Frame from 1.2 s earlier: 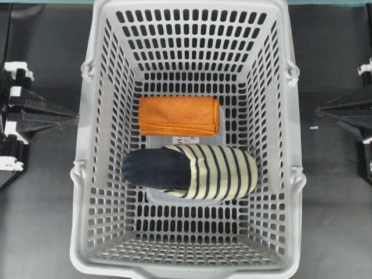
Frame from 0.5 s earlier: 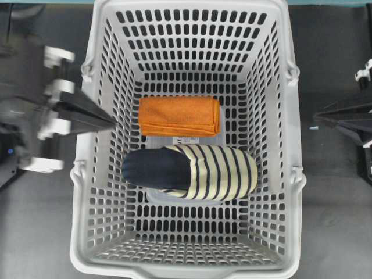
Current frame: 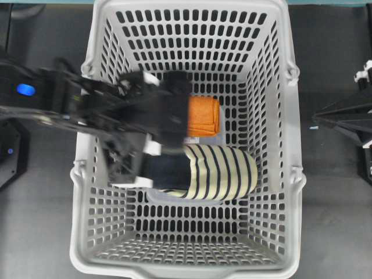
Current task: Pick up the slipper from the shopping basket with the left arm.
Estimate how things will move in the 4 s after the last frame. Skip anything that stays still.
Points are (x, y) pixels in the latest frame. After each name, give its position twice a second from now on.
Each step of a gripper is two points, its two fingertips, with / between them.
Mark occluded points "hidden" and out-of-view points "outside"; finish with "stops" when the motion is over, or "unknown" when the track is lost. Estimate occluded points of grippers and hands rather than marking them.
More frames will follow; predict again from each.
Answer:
striped slipper with navy insole: (189, 172) (189, 172) (189, 172) (188, 174) (187, 174) (181, 166) (184, 167) stops
robot's left gripper: (177, 142)/(177, 146) (211, 145)/(208, 193) (204, 155)/(202, 198) (204, 172)/(203, 178) (209, 165)/(209, 171) (201, 154)/(201, 161) (205, 155)/(204, 162) (207, 156)/(206, 163) (208, 157)/(207, 163)
robot's right gripper: (327, 123)/(326, 114) (327, 123)/(326, 114) (327, 126)/(325, 117) (326, 128)/(325, 119) (326, 130)/(325, 121) stops

